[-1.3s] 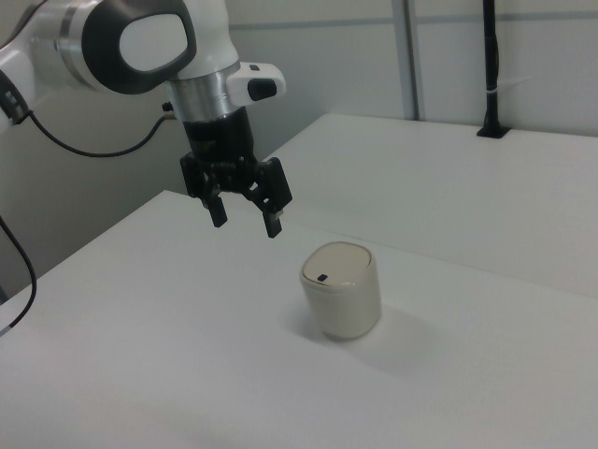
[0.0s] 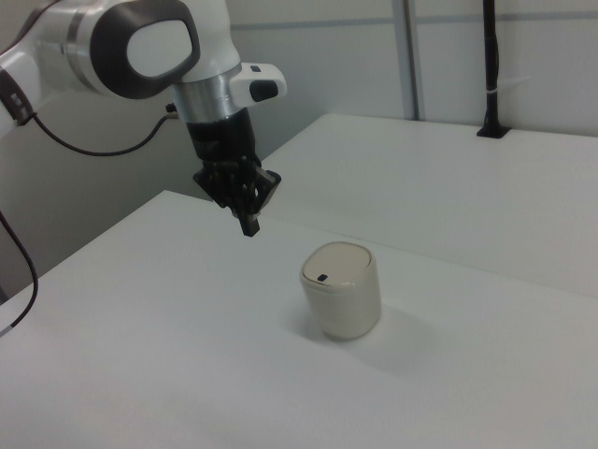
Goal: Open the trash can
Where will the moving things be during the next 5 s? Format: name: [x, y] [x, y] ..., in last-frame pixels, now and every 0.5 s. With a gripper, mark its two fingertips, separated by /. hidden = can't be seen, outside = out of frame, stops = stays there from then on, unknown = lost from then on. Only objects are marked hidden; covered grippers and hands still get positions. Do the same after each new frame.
cream trash can lid: [336, 263] [336, 263] [336, 263] [336, 263] [336, 261] [342, 239] [345, 228] stops
black robot gripper: [247, 232]/[252, 234] [275, 246]/[279, 248] [302, 260]/[307, 261] [324, 272]/[328, 272] [326, 273]/[329, 274] [316, 255]/[320, 256] [292, 234]/[303, 236] [274, 225]/[298, 230] [261, 221]/[300, 229] [249, 218]/[303, 228] [249, 218]/[303, 228]

